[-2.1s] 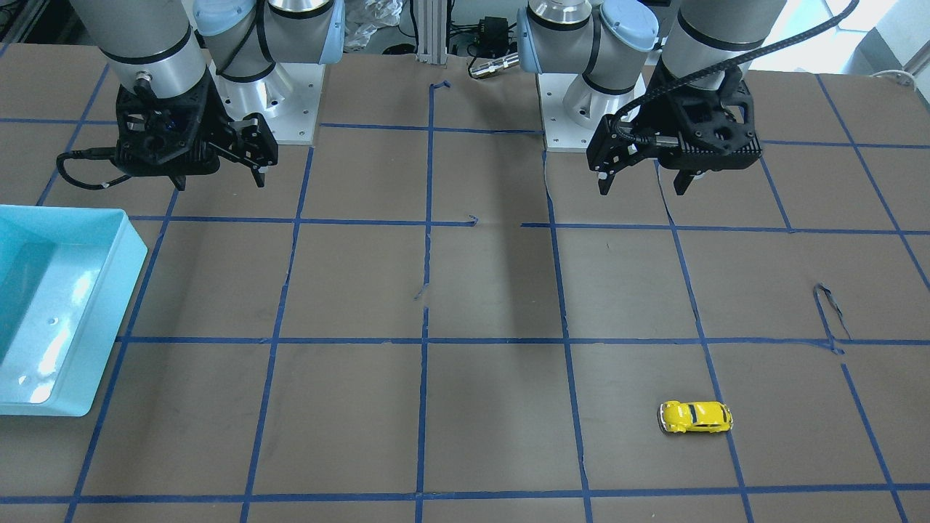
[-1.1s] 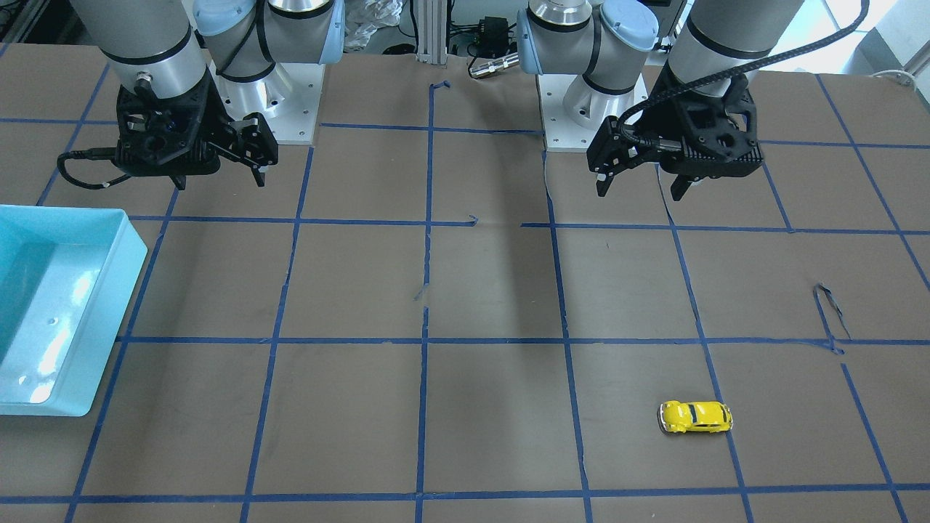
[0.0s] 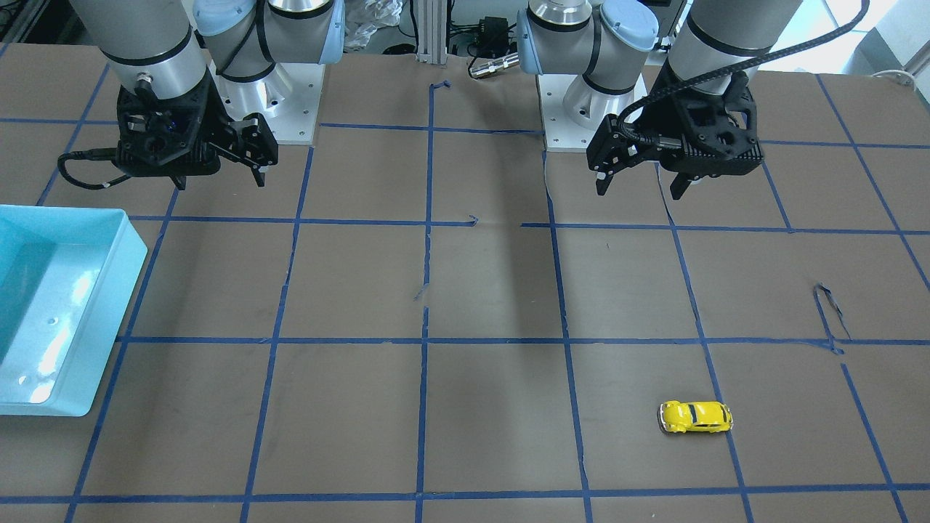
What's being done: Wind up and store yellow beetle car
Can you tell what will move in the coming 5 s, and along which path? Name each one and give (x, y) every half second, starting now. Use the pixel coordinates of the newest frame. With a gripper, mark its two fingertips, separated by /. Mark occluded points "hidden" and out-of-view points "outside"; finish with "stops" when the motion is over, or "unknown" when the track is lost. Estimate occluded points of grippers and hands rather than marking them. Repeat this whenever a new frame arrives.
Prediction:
robot's left gripper: (669, 195)/(601, 191) (669, 195)/(601, 191) (669, 195)/(601, 191) (669, 195)/(601, 191) (668, 198)/(601, 192) (661, 226)/(598, 201) (684, 283)/(641, 237) (692, 344)/(668, 292) (697, 406)/(684, 351) (700, 434)/(689, 378) (701, 437)/(691, 383)

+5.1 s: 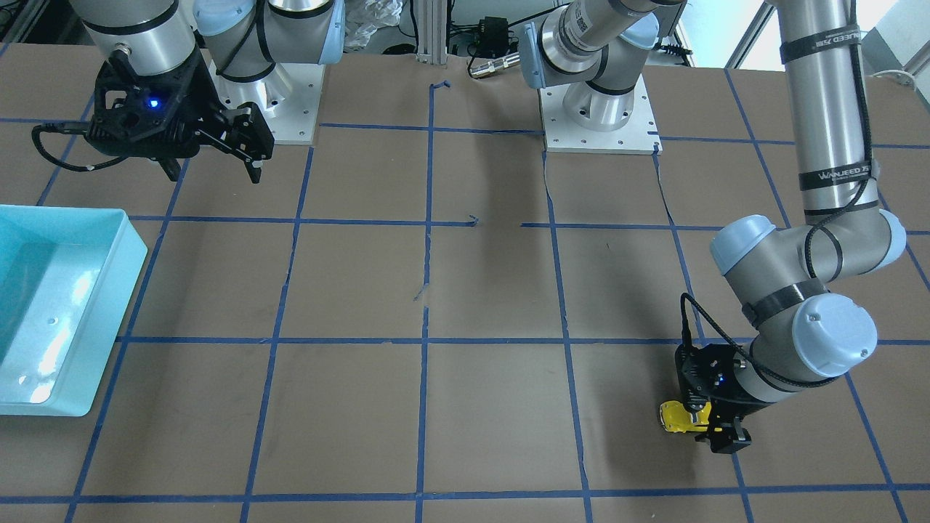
yellow beetle toy car: (696, 417) (696, 417) (696, 417) (698, 416) (701, 415) (704, 414) (713, 413) (722, 411) (733, 410) (744, 409) (753, 408)
robot's left gripper: (700, 437)/(690, 383) (700, 435)/(691, 386) (702, 430)/(695, 391) (700, 424)/(695, 399) (701, 426)/(696, 401) (708, 424)/(703, 399) (713, 424)/(708, 399) (727, 421)/(722, 396) (741, 419)/(736, 394) (753, 419)/(747, 394) (758, 418)/(753, 394)

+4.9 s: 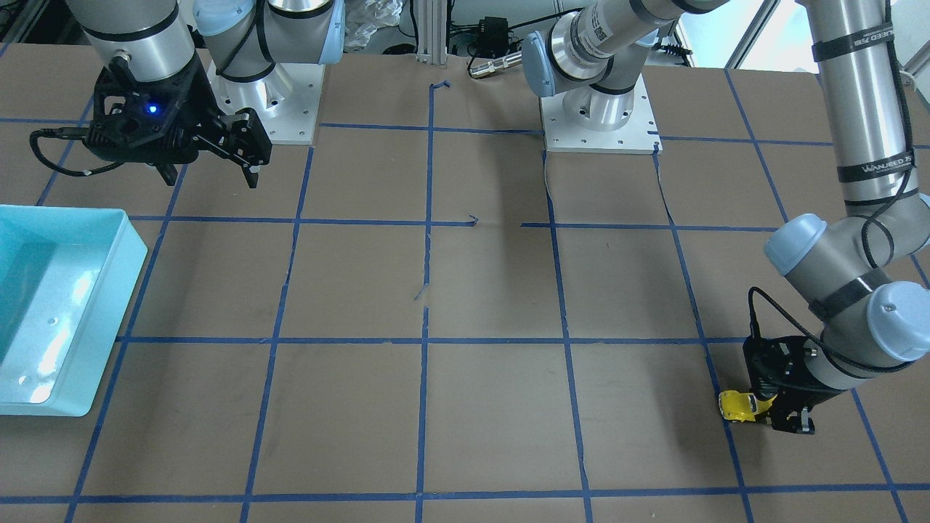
yellow beetle toy car: (754, 408) (744, 405) (726, 401) (604, 388) (483, 375) (391, 365) (357, 362) stops
robot's left gripper: (758, 418)/(752, 394) (759, 418)/(753, 393) (767, 429)/(755, 381) (770, 432)/(757, 379) (770, 431)/(756, 378) (771, 426)/(752, 372) (757, 382)/(722, 328) (710, 300)/(651, 262) (666, 220)/(596, 204) (665, 195)/(594, 184) (667, 190)/(597, 182)
robot's right gripper: (252, 183)/(177, 181) (251, 183)/(177, 180) (251, 183)/(177, 181) (252, 183)/(178, 181) (252, 183)/(178, 181) (252, 183)/(178, 180) (252, 183)/(178, 181) (253, 199)/(178, 203) (303, 271)/(236, 291) (358, 306)/(305, 339) (364, 308)/(330, 352)

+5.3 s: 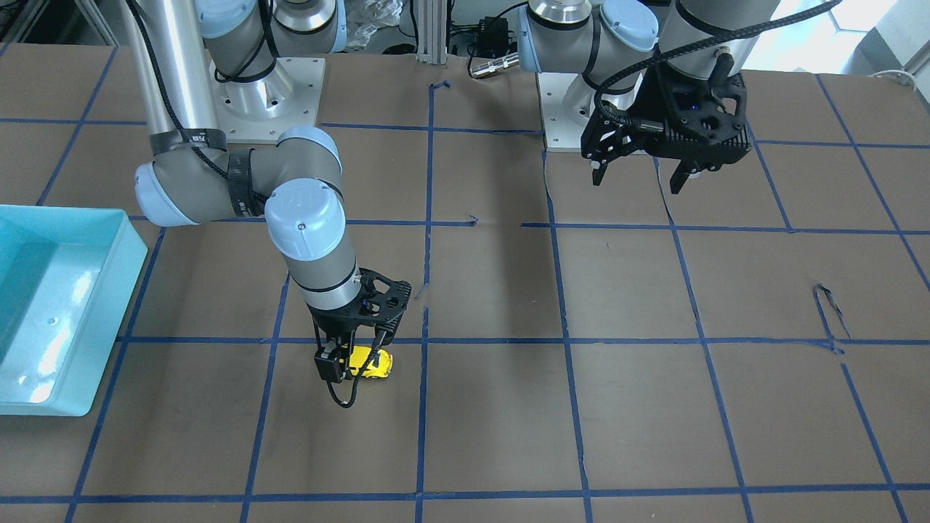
yellow beetle toy car: (356, 362) (356, 362) (356, 362) (355, 364) (307, 361) (197, 348) (107, 336) (82, 326) (56, 316) (44, 317) (45, 329)
robot's right gripper: (367, 324)/(345, 372) (369, 329)/(351, 377) (370, 332)/(352, 380) (367, 347)/(358, 372) (353, 350)/(344, 375) (242, 333)/(227, 361) (89, 323)/(70, 351) (3, 298)/outside (41, 299)/(28, 325) (51, 302)/(39, 328) (45, 286)/(18, 337)

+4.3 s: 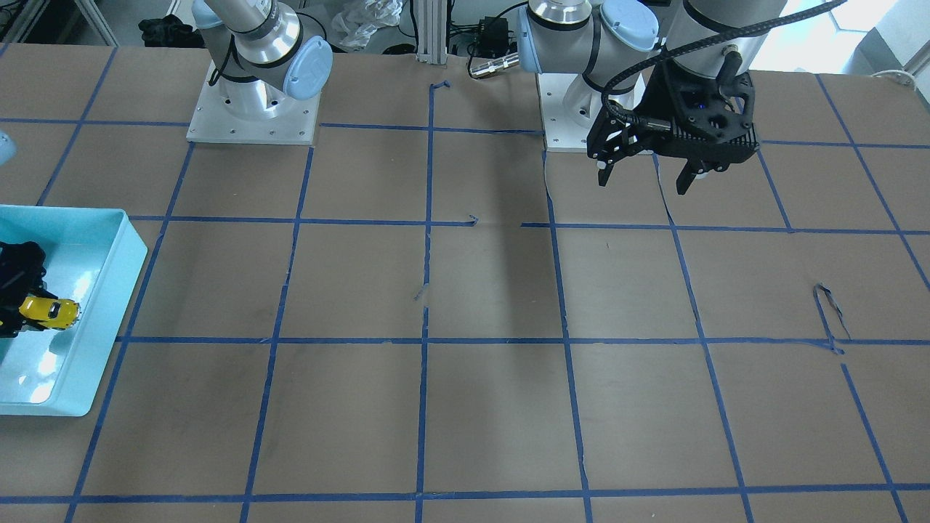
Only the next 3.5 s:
yellow beetle toy car: (44, 311) (44, 323) (45, 334) stops
robot's right gripper: (49, 302)/(38, 327) (51, 296)/(33, 333) (29, 277)/outside (16, 249)/outside (83, 227)/(9, 250) (179, 227)/(105, 234) (233, 205)/(156, 208) (240, 195)/(162, 198)

